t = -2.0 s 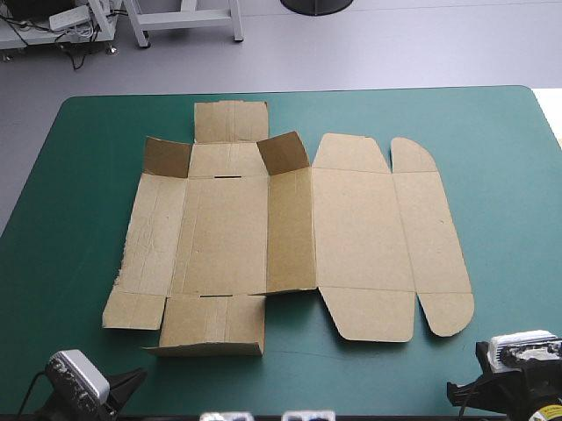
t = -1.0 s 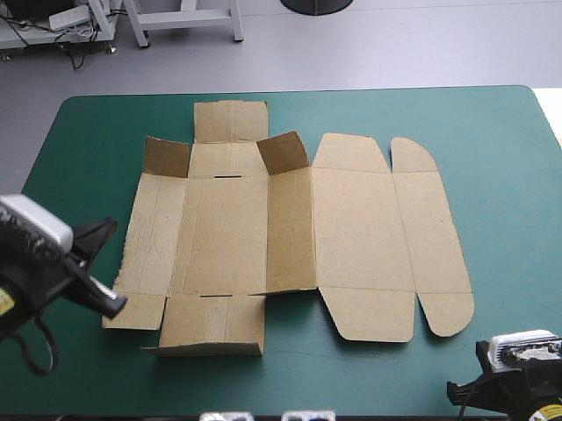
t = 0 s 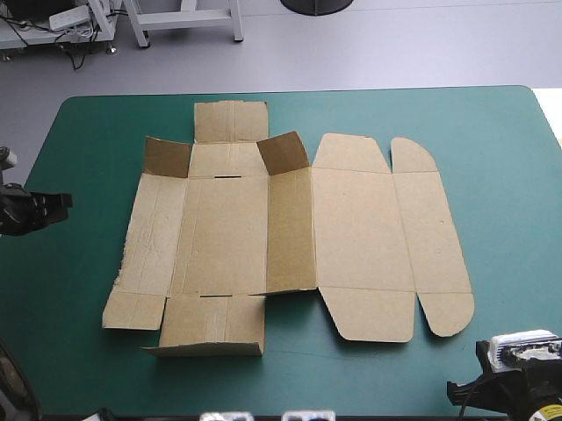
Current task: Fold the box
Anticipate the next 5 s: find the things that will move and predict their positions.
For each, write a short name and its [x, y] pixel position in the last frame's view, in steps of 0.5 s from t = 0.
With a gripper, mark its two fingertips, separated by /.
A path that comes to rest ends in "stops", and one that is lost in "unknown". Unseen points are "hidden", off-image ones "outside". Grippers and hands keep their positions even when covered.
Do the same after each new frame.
brown cardboard box: [286, 232] [286, 232] [286, 232] [286, 232] [287, 232] [294, 231] [303, 243] [315, 254] [329, 264] [335, 272] [336, 277]
left gripper: [68, 211]/[65, 219] [86, 251]/[81, 258] [109, 260]/[100, 269] [140, 255]/[127, 264] [151, 252]/[144, 257] [166, 261]/[160, 264] [170, 226]/[164, 226] [201, 200]/[197, 197] [244, 181]/[243, 176] [264, 180]/[263, 174] [274, 180]/[274, 174]
right gripper: [478, 344]/[483, 343] [478, 344]/[483, 343] [479, 344]/[484, 343] [479, 344]/[485, 343] [479, 344]/[485, 343] [479, 344]/[485, 343] [479, 344]/[485, 343] [479, 344]/[485, 343] [479, 344]/[485, 343] [493, 328]/[499, 327] [494, 287]/[501, 287]

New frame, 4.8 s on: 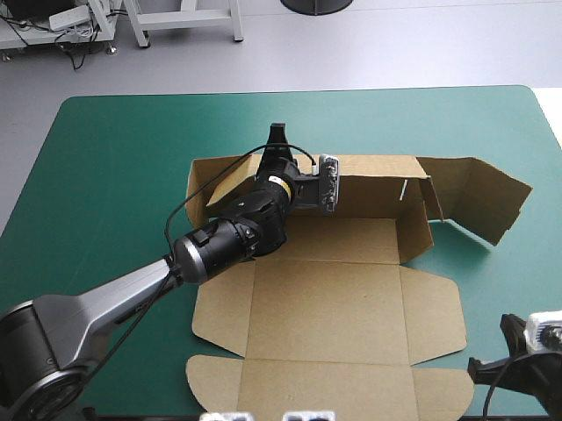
brown cardboard box: [338, 277] [331, 278] [324, 279] [320, 275] [320, 275] [312, 278] [308, 277] [308, 276] stops
left gripper: [276, 181]/[276, 175] [269, 180]/[269, 173] [262, 179]/[263, 172] [260, 175]/[262, 168] stops
right gripper: [503, 317]/[510, 316] [475, 221]/[480, 223] [447, 125]/[450, 130] [433, 118]/[436, 123] [431, 147]/[434, 153] [432, 179]/[435, 184] [412, 233]/[415, 240] [398, 234]/[404, 246] [385, 227]/[395, 246] [377, 220]/[388, 245] [380, 213]/[389, 239]

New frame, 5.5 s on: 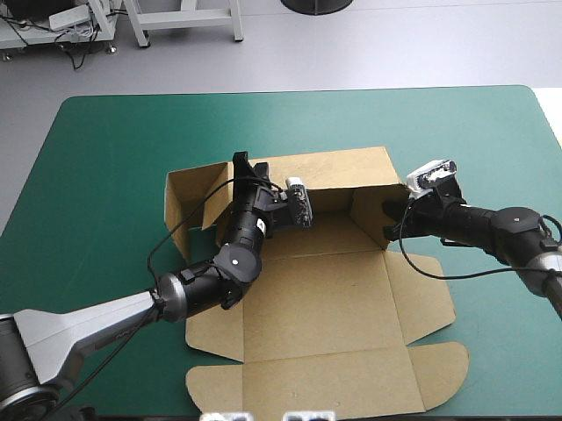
brown cardboard box: [313, 273] [315, 272] [317, 271] [318, 275] [318, 280] [320, 279] [321, 272] [320, 269] [320, 268] [320, 268] [320, 257]
left gripper: [261, 173]/[263, 165] [274, 179]/[285, 171] [288, 185]/[307, 178] [216, 155]/[232, 152] [124, 117]/[134, 120] [113, 165]/[114, 169] [122, 197]/[120, 202] [125, 199]/[123, 205] [126, 199]/[124, 204] [127, 198]/[126, 203] [127, 191]/[126, 196]
right gripper: [384, 207]/[389, 233] [385, 206]/[390, 232] [386, 205]/[391, 230] [388, 207]/[395, 223] [391, 208]/[401, 215] [392, 197]/[402, 200] [379, 179]/[389, 181] [385, 132]/[401, 137] [387, 137]/[404, 141] [386, 159]/[402, 160] [386, 160]/[401, 161]

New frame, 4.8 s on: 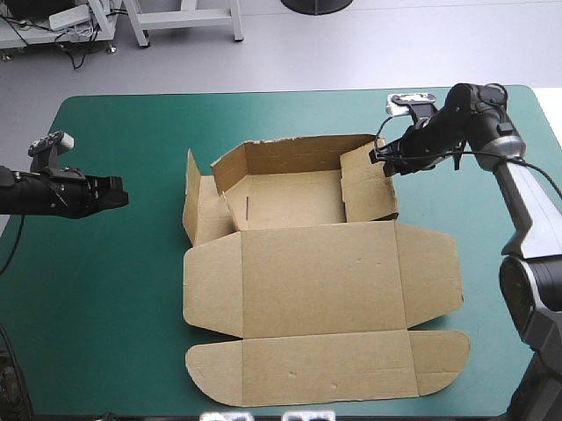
brown cardboard box: [320, 268] [321, 239] [323, 209] [317, 161] [313, 176] [324, 198] [322, 192] [319, 186] [315, 179] [298, 177] [282, 193]
left gripper: [128, 197]/[126, 203] [125, 181]/[124, 186] [123, 164]/[122, 170] [119, 138]/[119, 143] [133, 122]/[134, 127] [164, 119]/[165, 125] [182, 124]/[183, 130] [200, 129]/[201, 136] [211, 130]/[212, 137] [204, 128]/[203, 136] [199, 136]/[194, 143]
right gripper: [385, 172]/[400, 172] [387, 141]/[403, 144] [389, 111]/[406, 116] [417, 72]/[436, 78] [420, 81]/[439, 87] [405, 98]/[424, 104] [396, 94]/[414, 99] [387, 90]/[404, 95] [380, 87]/[396, 92] [364, 91]/[380, 96] [351, 108]/[366, 112]

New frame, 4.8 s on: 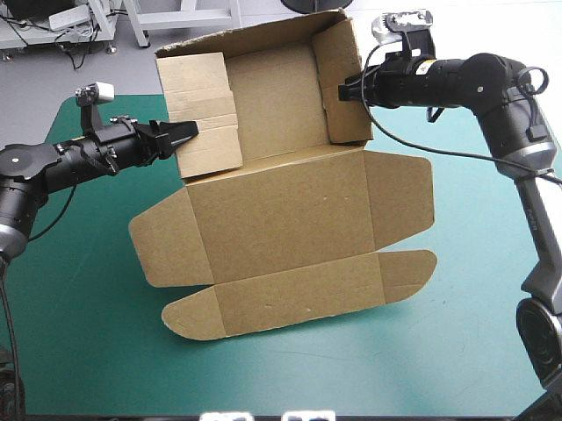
brown cardboard box: [283, 178] [281, 212] [279, 245] [278, 257] [277, 270] [276, 279] [276, 279] [276, 279] [276, 279] [276, 279] [294, 279]
left gripper: [196, 126]/[192, 134] [203, 147]/[195, 153] [209, 168]/[198, 171] [212, 180]/[201, 182] [215, 193]/[203, 193] [220, 208]/[205, 205] [225, 203]/[211, 199] [221, 161]/[208, 163] [155, 240]/[164, 249] [110, 313]/[133, 327] [106, 354]/[128, 367]
right gripper: [350, 94]/[366, 99] [352, 125]/[366, 127] [354, 156]/[366, 155] [348, 165]/[362, 163] [342, 174]/[358, 171] [337, 181]/[356, 177] [341, 175]/[362, 171] [341, 152]/[362, 149] [345, 170]/[367, 167] [347, 187]/[365, 183] [352, 194]/[363, 189]

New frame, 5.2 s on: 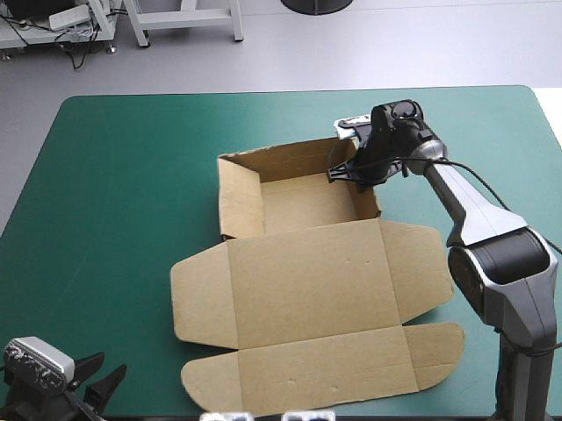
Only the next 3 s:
brown cardboard box: [313, 279] [446, 242] [483, 243] [488, 242] stops
left gripper: [104, 353]/[126, 366] [102, 353]/[125, 365] [102, 353]/[125, 365] [101, 353]/[124, 364] [100, 352]/[122, 363] [94, 346]/[117, 358] [105, 354]/[127, 366]
right gripper: [360, 189]/[370, 185] [516, 176]/[527, 174] [560, 185]/[560, 184] outside outside [551, 132]/[560, 123] [528, 286]/[540, 285]

